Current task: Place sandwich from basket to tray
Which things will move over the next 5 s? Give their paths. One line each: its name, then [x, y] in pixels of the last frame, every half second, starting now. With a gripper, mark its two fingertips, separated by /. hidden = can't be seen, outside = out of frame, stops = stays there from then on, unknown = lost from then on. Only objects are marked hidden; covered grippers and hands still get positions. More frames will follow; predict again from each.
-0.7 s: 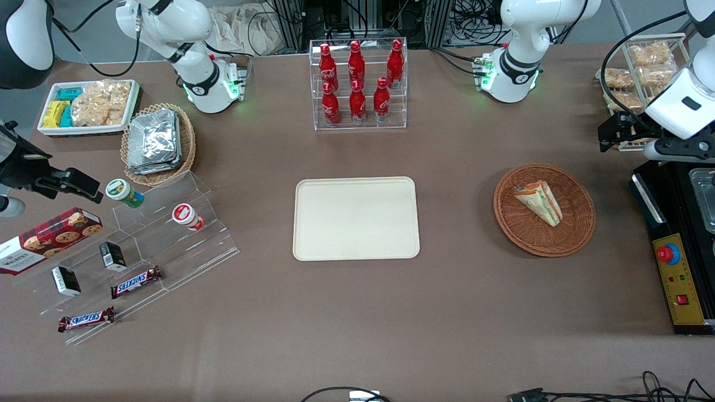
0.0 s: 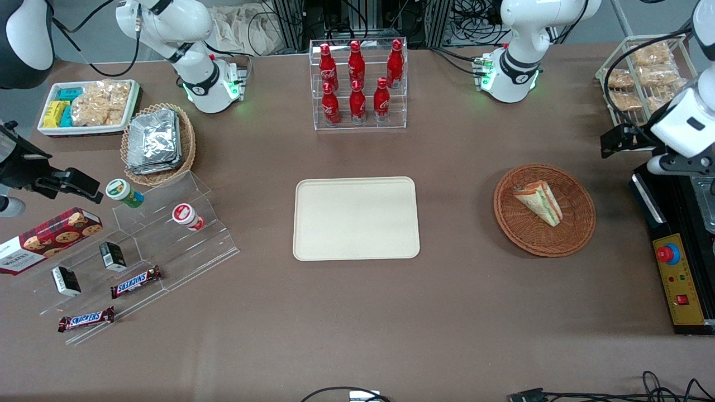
wrapped triangular sandwich: [540, 202] [540, 202] [540, 202] [540, 202] [540, 202] [540, 202] [540, 202] [542, 202] [544, 204] [520, 206] [479, 207]
gripper: [604, 154]/[651, 155] [581, 184]/[621, 179] [560, 194]/[594, 184] [547, 198]/[575, 184] [535, 200]/[560, 185] [529, 202]/[553, 188] [526, 202]/[545, 190] [531, 199]/[540, 194] [545, 195]/[551, 192] [507, 192]/[515, 191] [473, 189]/[480, 189]

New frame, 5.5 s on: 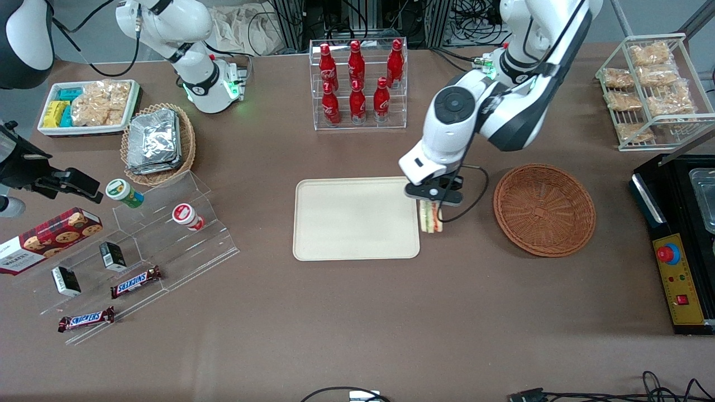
wrapped triangular sandwich: [430, 212] [415, 215] [400, 217] [391, 211] stops
gripper: [428, 193]/[434, 194] [402, 198]/[408, 199] [397, 206]/[402, 207] [387, 199]/[393, 200] [379, 197]/[403, 201] [379, 204]/[408, 208] [414, 229]/[448, 226] [467, 239]/[503, 228] [500, 228]/[538, 220] [559, 195]/[602, 193] [601, 167]/[650, 170]

